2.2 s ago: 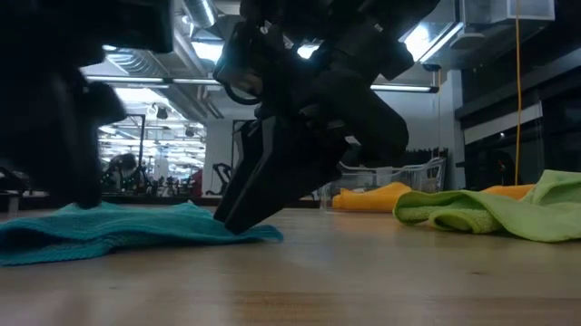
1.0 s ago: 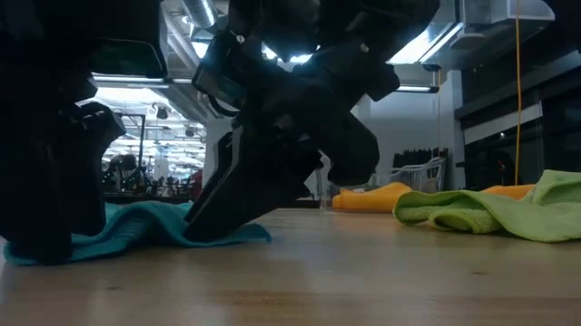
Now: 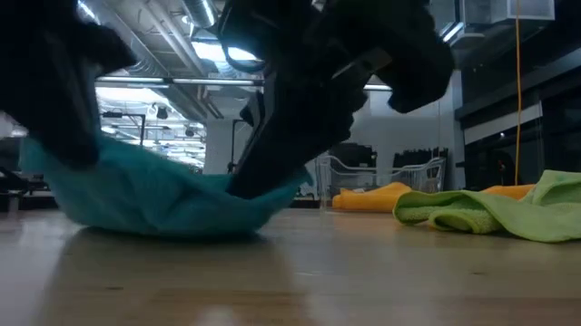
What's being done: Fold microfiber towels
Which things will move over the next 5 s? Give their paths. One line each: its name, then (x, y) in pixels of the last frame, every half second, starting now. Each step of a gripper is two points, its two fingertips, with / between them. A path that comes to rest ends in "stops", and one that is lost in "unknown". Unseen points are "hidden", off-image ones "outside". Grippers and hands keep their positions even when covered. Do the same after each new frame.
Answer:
teal microfiber towel: (163, 192) (178, 134) (225, 111) (217, 144) (193, 173) (190, 186) (187, 199) (159, 212) (145, 216) (146, 216) (151, 222)
robot's left gripper: (94, 160)/(94, 160) (162, 34)/(162, 34) outside outside (188, 113)/(188, 113) (175, 134)/(175, 134) (139, 177)/(139, 177) (97, 191)/(79, 197) (115, 114)/(88, 106) (134, 50)/(123, 47) (157, 37)/(152, 34)
robot's right gripper: (234, 204)/(234, 204) (251, 115)/(251, 116) outside (271, 6)/(271, 6) (222, 124)/(222, 124) (222, 134)/(222, 134) (242, 162)/(242, 162) (224, 165)/(223, 176) (219, 145)/(223, 161) (158, 158)/(178, 167) (139, 233)/(164, 231)

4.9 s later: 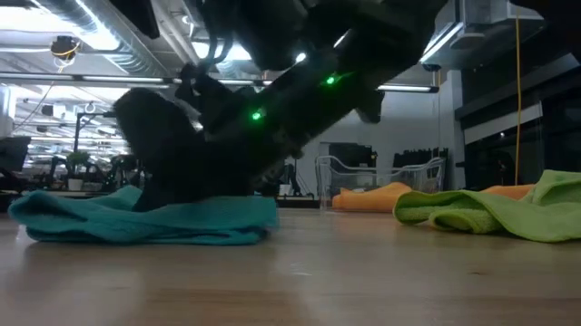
teal microfiber towel: (147, 219) (165, 235) (211, 232) (234, 230) (219, 226) (226, 210) (289, 207) stops
robot's left gripper: (157, 38)/(152, 34) (150, 30)/(142, 26) (139, 22)/(130, 15) (119, 52)/(106, 52) (115, 59)/(104, 59) (113, 60)/(102, 59) (113, 60)/(102, 59) (119, 56)/(109, 52) (127, 53)/(118, 47) (132, 50)/(125, 42) (135, 47)/(128, 38)
robot's right gripper: (140, 220)/(166, 221) (164, 275)/(149, 277) (188, 177)/(189, 184) (195, 191)/(218, 189) (193, 270)/(217, 257) (203, 241)/(206, 235) (268, 152)/(264, 155) (328, 145)/(322, 146) (291, 170)/(293, 167) (285, 208)/(287, 193) (284, 246)/(286, 236)

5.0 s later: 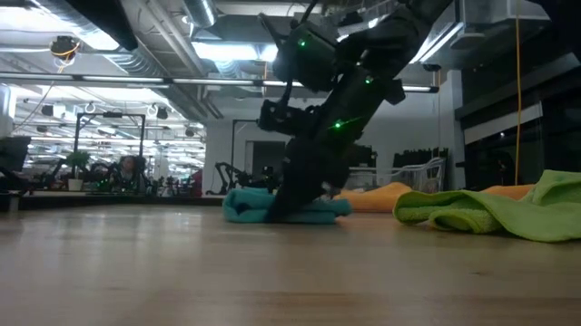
teal microfiber towel: (284, 207) (294, 173) (335, 115) (373, 109) (376, 148) (371, 163) (371, 162) (374, 170) (378, 180) (381, 190) (381, 190)
robot's left gripper: (135, 47)/(128, 38) (135, 47)/(128, 37) (136, 47)/(128, 37) (136, 47)/(129, 37) (139, 46)/(132, 36) (139, 46)/(132, 36) (140, 46)/(134, 37) (140, 46)/(135, 36) (140, 46)/(135, 36) (143, 43)/(138, 31) (159, 34)/(157, 22)
robot's right gripper: (284, 246)/(286, 236) (289, 214)/(289, 214) (334, 76)/(334, 76) (373, 90)/(373, 90) (369, 134)/(369, 133) (362, 140)/(362, 139) (364, 142)/(364, 142) (365, 159)/(365, 158) (369, 156)/(367, 159) (405, 106)/(410, 119) (465, 83)/(469, 101)

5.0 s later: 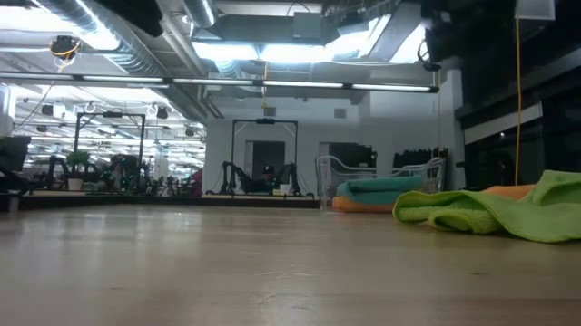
robot's left gripper: (160, 33)/(159, 21) (179, 18)/(182, 3) (186, 44)/(190, 34) (203, 64)/(212, 60) (207, 68)/(217, 64) stops
robot's right gripper: (468, 87)/(473, 105) (469, 142)/(472, 163) (460, 156)/(465, 164) (470, 196)/(474, 196) (457, 189)/(457, 188) (448, 185)/(449, 186) (452, 187)/(451, 192) (469, 236)/(463, 229) (411, 175)/(411, 177) (458, 216)/(453, 212) (485, 223)/(472, 218)

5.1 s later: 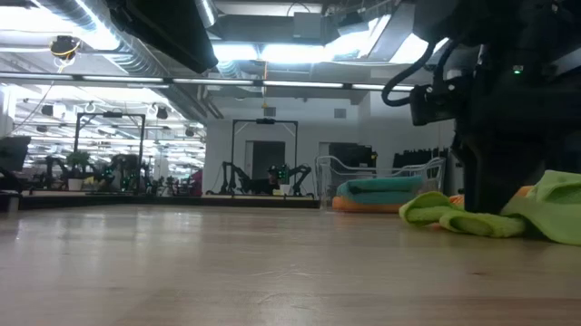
green microfiber towel: (510, 214) (508, 213) (510, 213) (511, 214) (511, 214) (511, 216) (511, 216) (504, 185) (489, 167) (472, 159) (455, 165)
robot's left gripper: (205, 70)/(214, 66) (205, 70)/(214, 66) (205, 70)/(214, 66) (205, 70)/(214, 66) (205, 70)/(215, 66) (205, 70)/(215, 66) (206, 70)/(215, 66) (213, 66)/(224, 61) outside (392, 0)/outside (400, 68)/(425, 55)
robot's right gripper: (484, 223)/(471, 217) (476, 222)/(463, 214) (498, 225)/(478, 220) (499, 225)/(480, 220) (536, 189)/(510, 199) outside outside (537, 174)/(536, 174) (445, 20)/(444, 20) (440, 26)/(439, 26) (432, 33)/(432, 33)

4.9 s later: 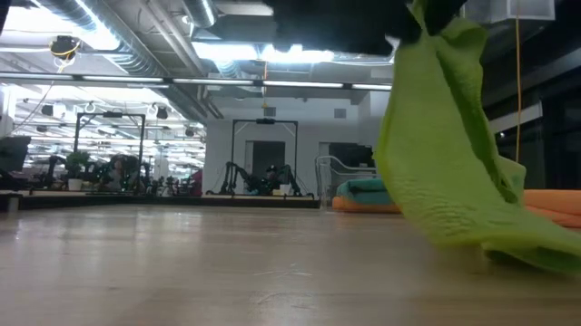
green microfiber towel: (456, 165) (454, 168) (438, 155) (422, 142) (407, 129) (254, 91) (241, 130) (228, 170) (225, 184) (227, 183) (225, 190)
robot's left gripper: (393, 49)/(418, 35) (399, 173)/(426, 166) (398, 221)/(424, 223) (396, 226)/(411, 228) (275, 63)/(275, 63) outside outside (135, 94)/(135, 94) (143, 127)/(143, 127) (127, 132)/(127, 132) (87, 172)/(86, 172)
robot's right gripper: (432, 33)/(432, 33) (435, 34)/(434, 34) (435, 33)/(434, 33) (435, 33)/(435, 34) (439, 35)/(439, 36) outside outside (321, 116)/(321, 116) (322, 144)/(322, 144) (344, 141)/(344, 141) (387, 179)/(385, 179)

